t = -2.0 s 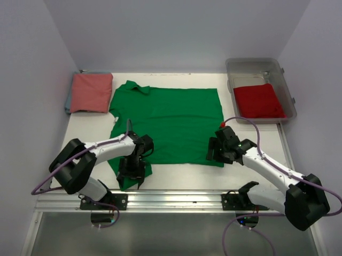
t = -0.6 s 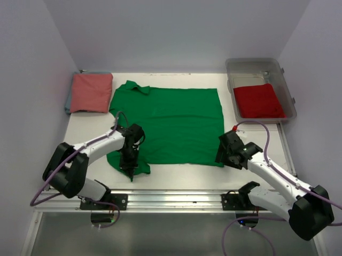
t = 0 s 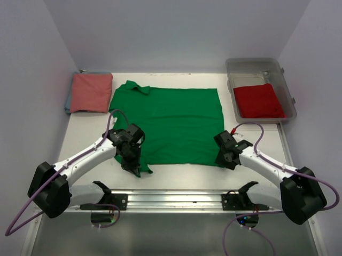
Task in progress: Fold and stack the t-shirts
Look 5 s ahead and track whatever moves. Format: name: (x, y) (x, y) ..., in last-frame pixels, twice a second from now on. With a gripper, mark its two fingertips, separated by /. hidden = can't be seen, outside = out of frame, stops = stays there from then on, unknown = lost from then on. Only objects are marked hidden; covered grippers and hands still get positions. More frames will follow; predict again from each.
green t-shirt: (167, 126) (167, 126) (167, 122) (168, 118) (169, 115) (170, 114) (169, 116) (169, 121) (169, 120) (170, 117) (171, 116)
robot's left gripper: (138, 173)/(138, 173) (138, 168)/(138, 168) (134, 158)/(134, 158) (132, 139)/(132, 139) (132, 126)/(132, 126) (134, 123)/(134, 123) (132, 141)/(132, 141) (129, 160)/(129, 160) (126, 149)/(126, 149) (123, 137)/(124, 137) (125, 132)/(125, 132)
robot's right gripper: (219, 163)/(226, 166) (222, 164)/(222, 164) (228, 149)/(228, 149) (226, 139)/(226, 139) (226, 126)/(226, 126) (225, 123)/(225, 123) (229, 134)/(229, 134) (231, 147)/(231, 147) (228, 141)/(228, 141) (224, 123)/(224, 123) (225, 123)/(225, 123)

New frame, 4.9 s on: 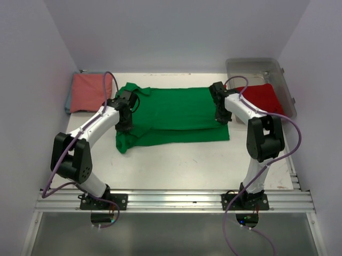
robot's left gripper: (125, 131)/(125, 131) (125, 131)/(125, 131) (115, 115)/(134, 113) (137, 148)/(137, 148) (133, 145)/(133, 145) (130, 141)/(130, 141) (126, 143)/(126, 143) (121, 146)/(121, 146) (120, 146)/(120, 146) (111, 141)/(112, 141) (131, 128)/(131, 128)
robot's right gripper: (225, 123)/(225, 123) (225, 121)/(225, 121) (220, 117)/(234, 121) (222, 133)/(222, 133) (220, 134)/(220, 134) (220, 137)/(220, 137) (219, 135)/(219, 135) (223, 135)/(223, 135) (230, 137)/(230, 137) (237, 151)/(237, 151) (221, 128)/(221, 128)

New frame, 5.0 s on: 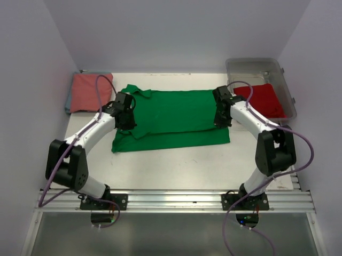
robot's left gripper: (133, 128)/(133, 128) (142, 127)/(142, 127) (143, 126)/(143, 126) (137, 138)/(137, 138) (137, 137)/(137, 137) (138, 134)/(140, 134) (140, 133)/(142, 133) (141, 126)/(144, 126) (141, 125)/(144, 124) (142, 132)/(145, 131) (144, 134)/(144, 134)

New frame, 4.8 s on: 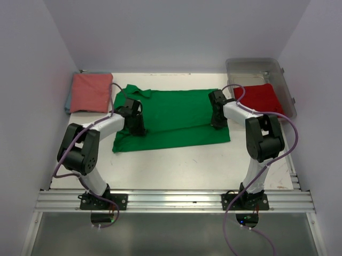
robot's left gripper: (144, 134)/(146, 134) (146, 126)/(146, 126) (150, 124)/(150, 124) (139, 115)/(151, 114) (126, 128)/(138, 124) (124, 132)/(133, 129) (129, 123)/(129, 123) (119, 118)/(134, 114) (125, 110)/(137, 106) (122, 91)/(135, 83) (128, 90)/(137, 83)
robot's right gripper: (217, 128)/(217, 128) (218, 128)/(218, 128) (217, 128)/(217, 128) (217, 128)/(217, 128) (217, 128)/(217, 128) (217, 128)/(217, 128) (217, 128)/(217, 128) (217, 128)/(217, 128) (216, 126)/(216, 126) (203, 107)/(217, 109) (206, 115)/(220, 117)

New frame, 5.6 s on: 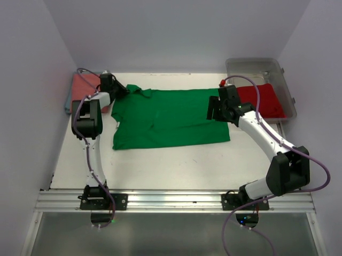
robot's left gripper: (129, 92)/(129, 91) (129, 92)/(129, 92) (127, 82)/(127, 82) (123, 93)/(123, 93) (123, 107)/(123, 107) (123, 108)/(123, 108) (124, 109)/(124, 109) (124, 110)/(124, 110) (124, 110)/(124, 110) (122, 106)/(122, 106) (118, 99)/(118, 99)
robot's right gripper: (208, 116)/(221, 118) (209, 116)/(220, 118) (210, 117)/(220, 118) (207, 106)/(215, 108) (210, 99)/(219, 101) (207, 90)/(215, 93) (211, 89)/(220, 92) (216, 87)/(222, 89) (217, 90)/(217, 90) (219, 93)/(219, 93) (225, 89)/(225, 89)

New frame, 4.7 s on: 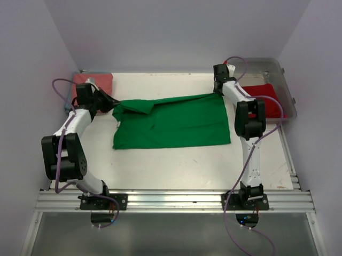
robot's left gripper: (120, 102)/(120, 102) (118, 102)/(118, 102) (115, 104)/(115, 104) (115, 106)/(115, 106) (115, 106)/(115, 106) (116, 109)/(116, 109) (114, 135)/(122, 126) (114, 116)/(118, 110) (126, 116)/(133, 110) (114, 123)/(122, 117) (119, 125)/(125, 120)
robot's right gripper: (222, 93)/(222, 93) (226, 92)/(226, 92) (223, 100)/(226, 101) (222, 100)/(227, 101) (223, 115)/(228, 116) (223, 122)/(228, 123) (224, 118)/(229, 120) (217, 113)/(222, 114) (195, 112)/(201, 113) (197, 118)/(203, 119) (198, 119)/(203, 120)

